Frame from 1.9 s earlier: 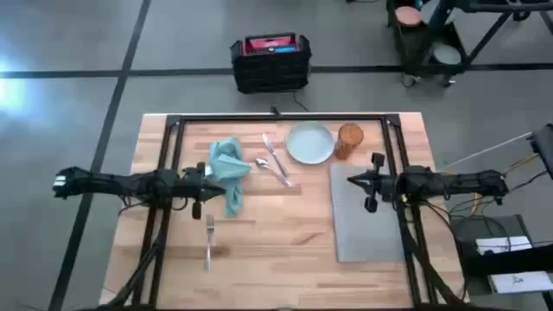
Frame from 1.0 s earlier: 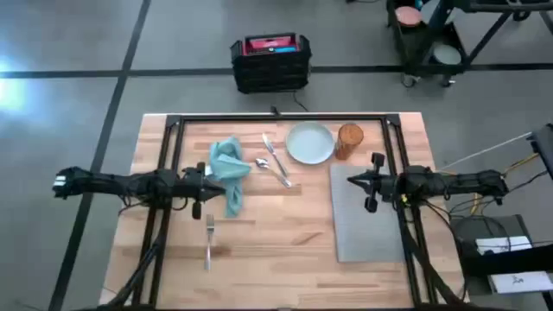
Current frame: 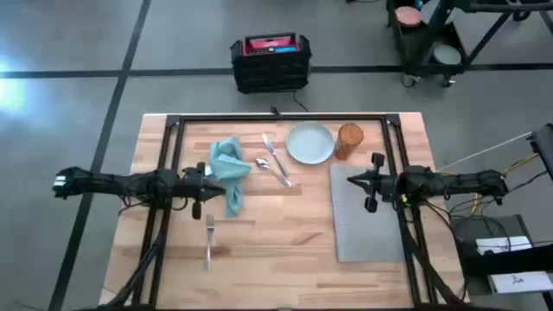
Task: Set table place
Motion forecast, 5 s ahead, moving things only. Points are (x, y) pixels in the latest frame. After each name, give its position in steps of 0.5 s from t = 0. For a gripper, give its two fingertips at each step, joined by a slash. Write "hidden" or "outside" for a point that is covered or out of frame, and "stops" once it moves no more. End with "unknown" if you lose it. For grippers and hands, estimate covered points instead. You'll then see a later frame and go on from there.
gray placemat: (367, 213) (367, 213) (367, 213) (367, 213) (367, 213) (367, 213) (364, 213) (347, 214) (330, 218) stops
left gripper: (226, 189)/(226, 192) (226, 189)/(226, 192) (226, 188)/(226, 191) (251, 186)/(251, 189) (275, 184)/(275, 186) (309, 193)/(308, 200) (335, 204)/(334, 213) (317, 207)/(316, 212) (302, 203)/(299, 216) (281, 195)/(278, 209) (293, 187)/(291, 200)
right gripper: (347, 178)/(347, 181) (347, 178)/(347, 181) (347, 178)/(347, 181) (347, 178)/(347, 181) (347, 178)/(347, 181) (347, 178)/(347, 181) (347, 178)/(347, 181) (346, 180)/(346, 182) (342, 188)/(342, 191) (343, 187)/(343, 190) (344, 192)/(344, 195)

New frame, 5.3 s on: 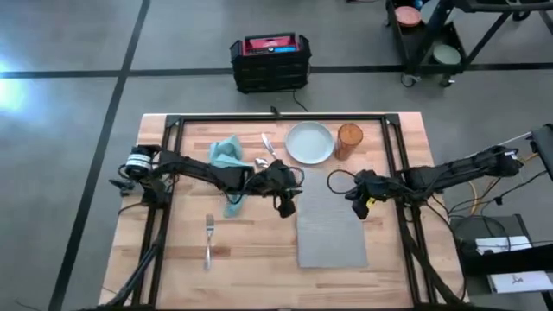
gray placemat: (330, 218) (330, 218) (329, 220) (326, 229) (321, 232) (321, 232) (322, 233) (320, 237) (308, 245) (303, 245) (299, 246)
left gripper: (300, 181)/(299, 194) (308, 171)/(308, 185) (306, 174)/(305, 187) (305, 175)/(304, 188) (307, 171)/(306, 184) (305, 174)/(303, 187) (305, 180)/(302, 189) (304, 190)/(301, 192) (305, 196)/(302, 198) stops
right gripper: (345, 195)/(345, 198) (338, 206)/(339, 208) (338, 213)/(339, 216) (335, 228)/(336, 231) (332, 232)/(333, 234) (332, 232)/(333, 234) (332, 232)/(333, 234) (334, 228)/(335, 231) (343, 214)/(344, 218) (347, 198)/(351, 212) (349, 189)/(355, 211)

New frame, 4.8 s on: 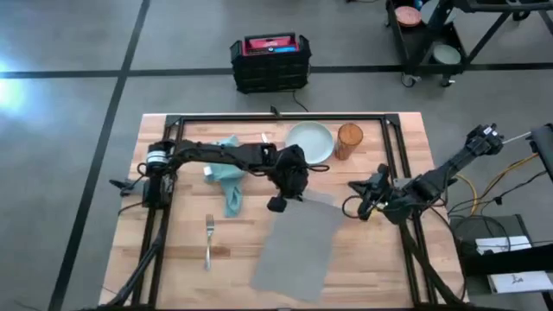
gray placemat: (299, 246) (298, 246) (299, 245) (295, 240) (291, 234) (289, 230) (287, 229) (285, 228) (283, 228) stops
left gripper: (302, 200)/(300, 201) (302, 200)/(300, 201) (307, 199)/(304, 200) (310, 193)/(308, 195) (310, 185)/(305, 190) (306, 191)/(301, 200) (302, 215)/(298, 226) (311, 227)/(307, 236) (308, 230)/(305, 235) (301, 229)/(299, 232) (294, 228)/(292, 230)
right gripper: (348, 183)/(356, 206) (349, 198)/(353, 218) (341, 214)/(347, 227) (333, 217)/(338, 232) (330, 220)/(334, 235) (328, 223)/(332, 236) (325, 225)/(328, 235) (320, 225)/(324, 235) (316, 225)/(319, 233) (312, 224)/(315, 230) (308, 223)/(311, 228)

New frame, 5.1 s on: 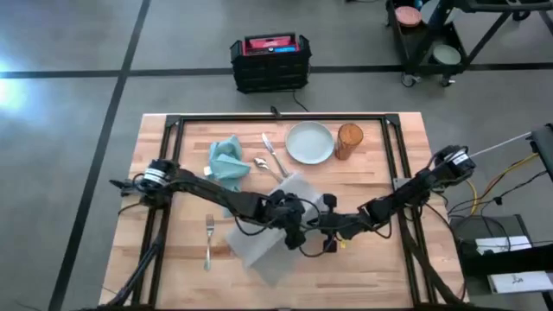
gray placemat: (279, 229) (281, 230) (286, 232) (292, 240) (293, 249) (294, 250) (295, 252) (302, 246) (302, 246) (303, 246) (299, 249)
left gripper: (293, 227)/(290, 230) (285, 222)/(283, 225) (273, 217)/(270, 220) (256, 218)/(254, 220) (250, 224)/(248, 227) (250, 228)/(247, 231) (249, 232)/(246, 234) (247, 228)/(245, 230) (255, 239)/(252, 242) (245, 243)/(243, 245) (242, 243)/(239, 245)
right gripper: (308, 223)/(310, 227) (310, 232)/(311, 235) (319, 236)/(320, 239) (335, 234)/(336, 236) (341, 231)/(342, 234) (339, 233)/(340, 236) (337, 235)/(338, 238) (343, 232)/(343, 234) (340, 236)/(340, 238) (335, 231)/(336, 233) (334, 233)/(335, 236)

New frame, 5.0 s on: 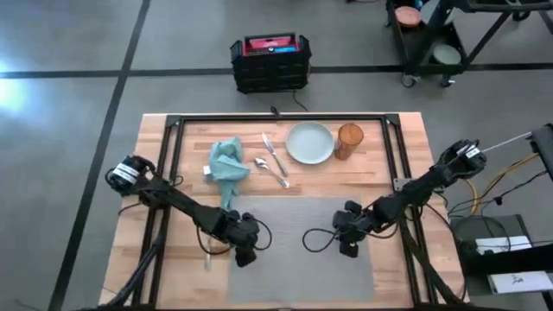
light blue cloth napkin: (227, 173) (227, 173) (227, 173) (228, 173) (233, 172) (242, 172) (245, 170) stops
left gripper: (242, 243)/(239, 245) (240, 220)/(232, 230) (226, 181)/(219, 191) (226, 172)/(221, 181) (232, 170)/(231, 173) (242, 163)/(240, 166) (244, 163)/(242, 166) (243, 163)/(242, 166) (241, 162)/(240, 164) (238, 158)/(236, 161) (237, 152)/(236, 154)
right gripper: (334, 233)/(335, 236) (329, 217)/(331, 230) (318, 198)/(320, 211) (313, 197)/(315, 211) (303, 194)/(304, 208) (277, 188)/(275, 204) (250, 186)/(246, 201) (235, 182)/(230, 194) (237, 179)/(233, 188) (251, 169)/(249, 174) (274, 157)/(273, 164)

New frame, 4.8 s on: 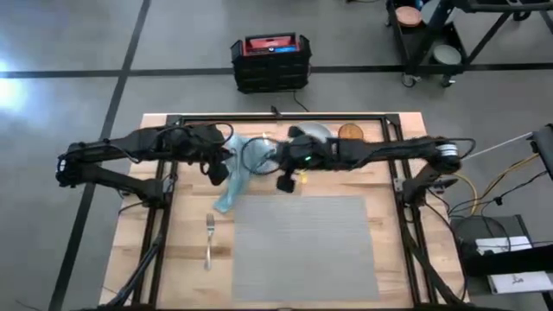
light blue cloth napkin: (242, 168) (243, 167) (244, 168) (244, 168) (245, 168) (246, 167) (246, 165) (253, 162) (261, 168) (265, 173) (265, 175)
left gripper: (235, 154)/(233, 156) (241, 149)/(239, 151) (245, 149)/(244, 152) (246, 149)/(244, 152) (247, 149)/(245, 151) (249, 148)/(247, 150) (248, 145)/(246, 148) (246, 142)/(245, 145) (247, 143)/(246, 146) stops
right gripper: (267, 155)/(267, 160) (284, 159)/(283, 170) (258, 165)/(254, 179) (250, 171)/(244, 183) (241, 177)/(233, 187) (237, 180)/(233, 187) (244, 174)/(242, 178) (262, 160)/(262, 164) (283, 171)/(282, 175) (295, 189)/(293, 196) (294, 209)/(291, 219)

